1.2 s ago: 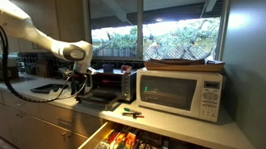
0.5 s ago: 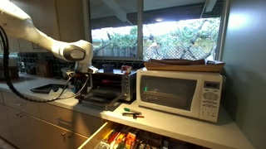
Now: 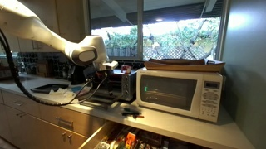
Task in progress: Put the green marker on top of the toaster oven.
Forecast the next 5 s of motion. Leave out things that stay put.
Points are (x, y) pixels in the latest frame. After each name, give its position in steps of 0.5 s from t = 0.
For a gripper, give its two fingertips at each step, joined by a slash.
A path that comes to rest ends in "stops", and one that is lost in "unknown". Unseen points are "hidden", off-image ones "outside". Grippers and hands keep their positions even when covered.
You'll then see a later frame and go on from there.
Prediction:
green marker: (132, 111) (132, 111) (132, 111) (132, 111) (132, 111) (132, 111) (132, 108) (124, 92) (117, 76) (112, 65) (109, 60)
gripper: (111, 95)/(107, 89) (122, 101)/(119, 93) (122, 106)/(123, 98) (128, 110)/(130, 101) (131, 110)/(132, 105) (131, 112)/(132, 108) (131, 110)/(132, 108) (128, 98)/(128, 96) (114, 75)/(114, 73) (110, 71)/(109, 69) (108, 61)/(108, 60)

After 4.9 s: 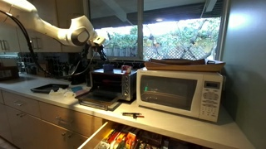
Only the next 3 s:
green marker: (109, 60) (110, 61) (112, 61) (113, 63) (115, 66) (117, 68) (117, 69)
gripper: (108, 62)/(108, 61) (109, 61)/(109, 60) (112, 65)/(112, 63) (114, 66)/(113, 65) (119, 68)/(118, 67) (118, 70)/(118, 69) (118, 69)/(118, 66)

